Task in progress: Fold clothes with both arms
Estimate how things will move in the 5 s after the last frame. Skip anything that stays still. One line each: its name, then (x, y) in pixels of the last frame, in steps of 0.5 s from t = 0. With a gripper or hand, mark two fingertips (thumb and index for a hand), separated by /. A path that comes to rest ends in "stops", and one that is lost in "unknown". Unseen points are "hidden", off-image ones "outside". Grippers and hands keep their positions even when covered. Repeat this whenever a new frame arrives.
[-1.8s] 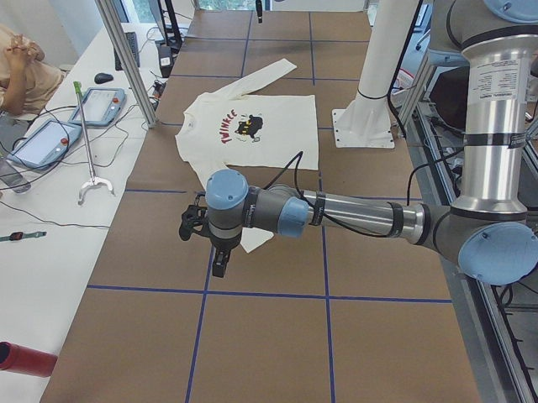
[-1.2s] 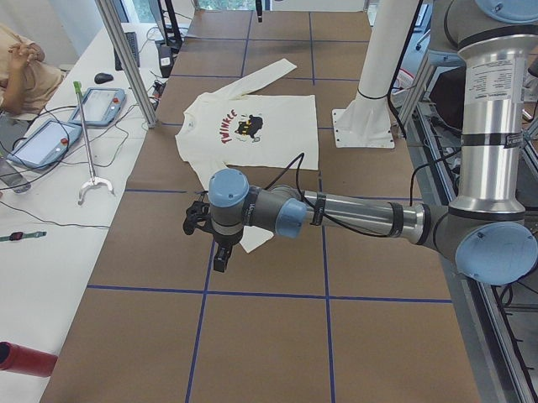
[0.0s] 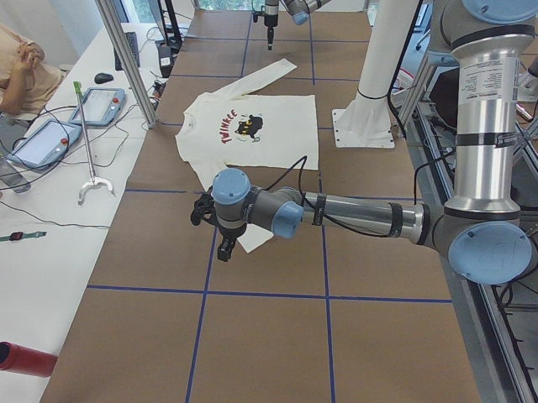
robot's left gripper: (228, 256)/(239, 231) (229, 259)/(240, 234) (229, 259)/(240, 234) (229, 259)/(240, 234) (229, 260)/(241, 235) (229, 260)/(241, 235) (227, 257)/(240, 232) (226, 253)/(239, 229) (226, 249)/(240, 225) (238, 246)/(245, 223) (246, 263)/(250, 243)
robot's right gripper: (271, 52)/(271, 46) (281, 59)/(282, 54) (282, 62)/(284, 56) (284, 63)/(285, 58) (285, 63)/(286, 61) (287, 62)/(287, 62) (261, 70)/(261, 70) (229, 100)/(229, 100) (233, 142)/(236, 139) (225, 135)/(232, 128) (223, 114)/(231, 109)

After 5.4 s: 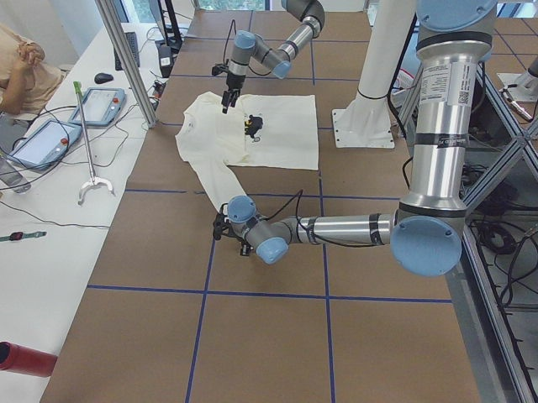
cream long-sleeved shirt: (242, 141) (242, 139) (242, 136) (243, 133) (246, 129) stops
robot's left gripper: (248, 252)/(250, 237) (248, 230)/(248, 230) (231, 164)/(231, 163) (231, 101)/(231, 100) (243, 79)/(243, 78) (246, 96)/(245, 85) (253, 114)/(252, 101) (255, 121)/(254, 107) (255, 124)/(254, 109) (255, 124)/(254, 110) (265, 132)/(262, 119)
robot's right gripper: (225, 114)/(232, 108) (224, 113)/(232, 107) (225, 81)/(230, 77) (234, 53)/(236, 48) (238, 48)/(239, 43) (241, 58)/(244, 53) (275, 87)/(281, 83) (309, 103)/(315, 97) (312, 104)/(317, 98) (312, 100)/(313, 99) (313, 95)/(313, 95)

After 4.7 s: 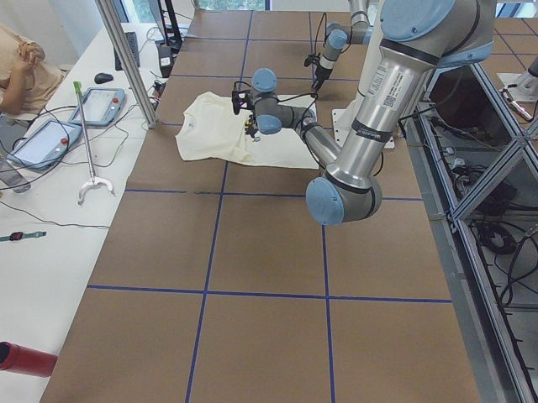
cream long-sleeved shirt: (246, 130) (248, 129) (248, 129) (248, 129) (250, 129) (258, 126) (261, 124) (253, 126) (242, 127) (238, 128) (237, 129)
hand on the left: (28, 48)/(36, 53) (28, 49)/(36, 54) (28, 49)/(36, 54) (28, 49)/(36, 54) (28, 49)/(36, 54) (28, 49)/(36, 54) (27, 48)/(35, 53) (25, 47)/(33, 51) (22, 43)/(29, 48) stops
robot's left gripper: (256, 125)/(254, 111) (289, 145)/(284, 133) (316, 168)/(310, 157) (320, 170)/(315, 162) (318, 165)/(318, 165) (324, 155)/(324, 155) (337, 134)/(336, 133) (281, 121)/(281, 121) (235, 136)/(235, 135) (222, 152)/(222, 152) (215, 157)/(215, 157)
robot's right gripper: (312, 98)/(312, 98) (313, 94)/(313, 94) (313, 94)/(314, 93) (313, 94)/(313, 93) (314, 94)/(314, 93) (318, 86)/(318, 86) (322, 72)/(322, 71) (284, 75)/(284, 75) (235, 82)/(235, 82) (217, 90)/(217, 90) (215, 93)/(215, 93)

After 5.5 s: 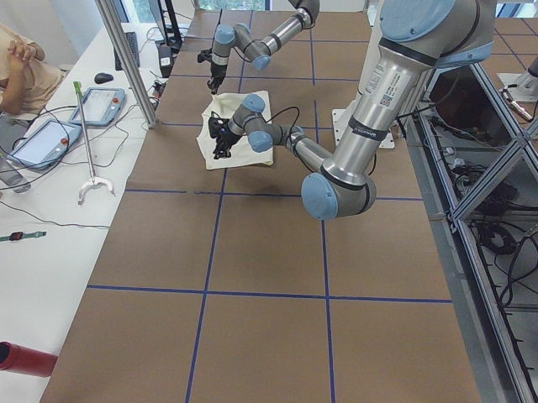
cream long-sleeved shirt: (236, 131) (236, 131) (236, 131) (236, 131) (236, 131) (239, 127) (268, 115) (293, 106) stops
robot's left gripper: (215, 157)/(215, 155) (217, 154)/(215, 147) (218, 155)/(217, 146) (220, 155)/(218, 147) (220, 158)/(218, 150) (220, 160)/(218, 151) (222, 157)/(220, 148) (238, 145)/(237, 136) (273, 135)/(270, 124) (289, 139)/(286, 130) (283, 143)/(282, 138)
robot's right gripper: (214, 95)/(215, 94) (221, 90)/(226, 87) (246, 87)/(254, 84) (260, 94)/(267, 91) (264, 97)/(269, 96) (270, 92)/(270, 92) (307, 75)/(307, 75) (343, 77)/(344, 77) (324, 76)/(329, 73) (296, 72)/(304, 70) (294, 73)/(301, 71)

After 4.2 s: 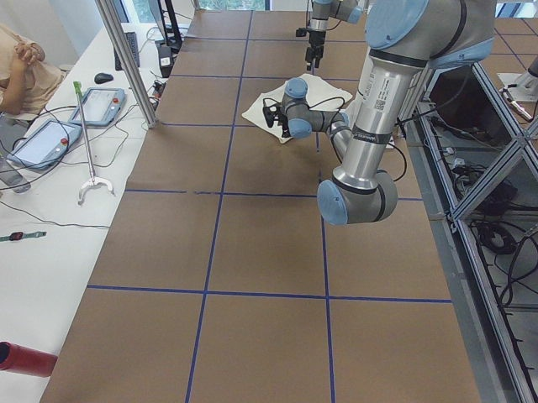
cream long-sleeved shirt: (297, 107) (297, 107) (297, 107) (297, 107) (297, 107) (297, 107) (295, 108) (289, 112) (273, 120) (251, 130) (243, 133)
robot's left gripper: (284, 136)/(280, 126) (288, 141)/(285, 133) (280, 141)/(280, 141) (275, 140)/(275, 140) (280, 141)/(278, 132) (287, 142)/(283, 132) (287, 142)/(284, 135) (281, 140)/(281, 140) (242, 153)/(242, 153) (196, 143)/(196, 142) (206, 136)/(204, 130)
robot's right gripper: (308, 72)/(315, 70) (294, 72)/(302, 70) (294, 73)/(301, 71) (293, 74)/(301, 72) (289, 71)/(296, 70) (280, 68)/(289, 68) (280, 68)/(289, 68) (280, 68)/(288, 68) (279, 69)/(288, 69) (277, 73)/(285, 73) (271, 86)/(281, 85)

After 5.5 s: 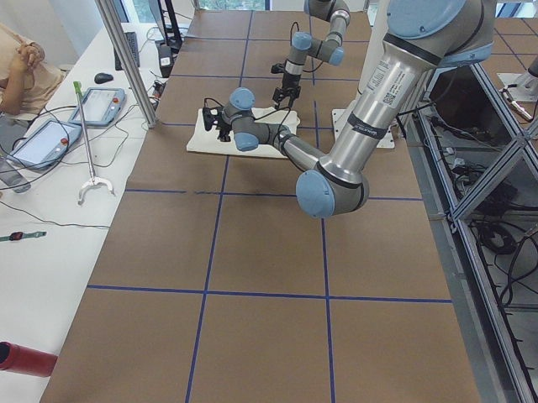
cream long-sleeved shirt: (243, 133) (243, 133) (243, 133) (244, 132) (247, 131) (250, 129) (253, 128) (255, 127) (256, 127) (258, 126) (261, 125)
robot's left gripper: (219, 139)/(218, 130) (220, 140)/(219, 130) (221, 141)/(220, 131) (222, 140)/(220, 131) (222, 140)/(221, 131) (233, 136)/(231, 127) (271, 141)/(267, 131) (304, 149)/(299, 140) (309, 152)/(303, 143) (308, 152)/(304, 145) (306, 143)/(306, 143)
robot's right gripper: (277, 111)/(289, 108) (286, 119)/(298, 116) (288, 120)/(299, 116) (289, 120)/(297, 117) (293, 118)/(293, 118) (296, 110)/(296, 110) (300, 107)/(300, 107) stops

